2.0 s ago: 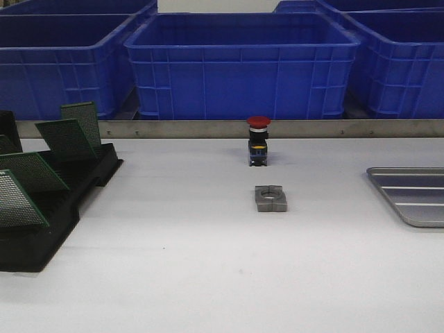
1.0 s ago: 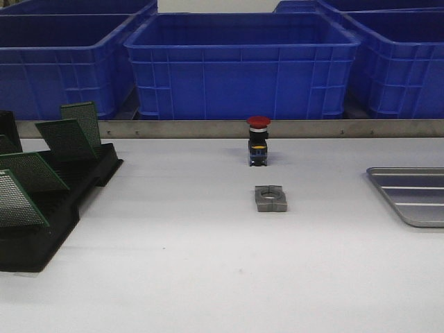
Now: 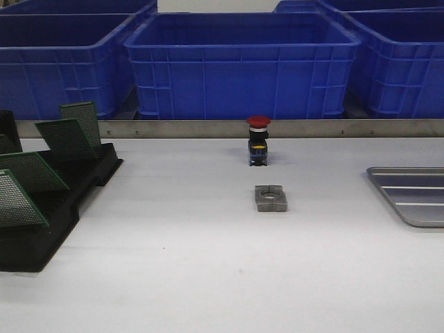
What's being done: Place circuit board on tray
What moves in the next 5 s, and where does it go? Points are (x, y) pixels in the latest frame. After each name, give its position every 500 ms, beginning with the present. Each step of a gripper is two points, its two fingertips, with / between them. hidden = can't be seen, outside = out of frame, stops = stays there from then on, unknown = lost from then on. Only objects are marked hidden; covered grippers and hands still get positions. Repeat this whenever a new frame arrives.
green perforated circuit board: hidden hidden hidden hidden hidden hidden hidden (54, 148) (131, 214) (150, 219) (156, 219)
robot's left gripper: outside outside outside outside outside outside outside (46, 135)/(46, 136) (158, 223)/(158, 224) (165, 220)/(165, 221) (167, 215)/(167, 216)

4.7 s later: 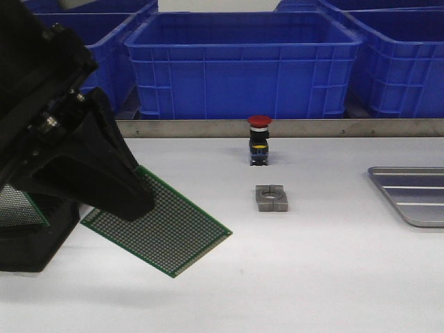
green perforated circuit board: (157, 221) (156, 217) (155, 214) (160, 212) (169, 211) (207, 202) (352, 164) (439, 155) (435, 180) (430, 194) (430, 194)
robot's left gripper: (165, 220)/(165, 221) (168, 211)/(168, 212) (168, 210)/(168, 212) (168, 210)/(168, 212) (168, 208)/(168, 210) (170, 172)/(167, 225) (151, 144)/(151, 194) (151, 143)/(151, 193) (151, 143)/(151, 193) (151, 143)/(151, 191) (50, 80)/(51, 118)
robot's right gripper: outside (433, 121)/outside (245, 232)/(273, 193) (177, 247)/(207, 211) (187, 249)/(192, 242) (219, 243)/(220, 242) (393, 185)/(394, 185) outside outside (443, 155)/outside outside

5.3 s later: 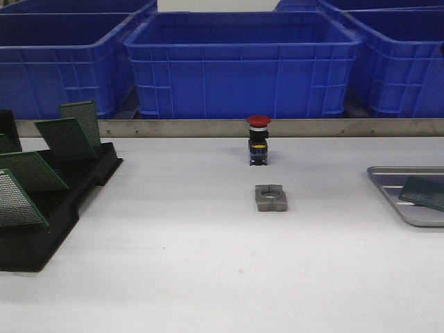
green perforated circuit board: (6, 201) (6, 201) (18, 179) (30, 157) (42, 135) (126, 162) (150, 159) (159, 154) (169, 150) (281, 114) (392, 130)
robot's left gripper: outside (16, 174)/(7, 217) (24, 191)/(24, 196) (6, 165)/(6, 166) (53, 120)/(53, 121) (145, 155)/(145, 156) (172, 144)/(172, 145) (172, 144)/(173, 145) (171, 129)/(175, 160) (164, 100)/(177, 149) (164, 100)/(178, 148)
robot's right gripper: outside outside outside outside (372, 95)/(408, 83) (278, 145)/(298, 112) (176, 213)/(201, 163) (167, 216)/(193, 176) (174, 201)/(174, 200) (289, 145)/(290, 145) (425, 154)/(426, 154)

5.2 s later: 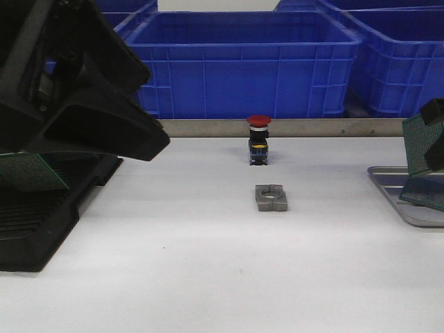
green perforated circuit board: (429, 143) (428, 168) (428, 189) stops
robot's left gripper: (164, 100)/(178, 148) (165, 99)/(180, 146) (120, 6)/(140, 34) outside outside outside outside outside outside outside outside
robot's right gripper: (442, 172)/(443, 172) (425, 170)/outside (430, 128)/outside outside outside outside outside outside outside outside outside

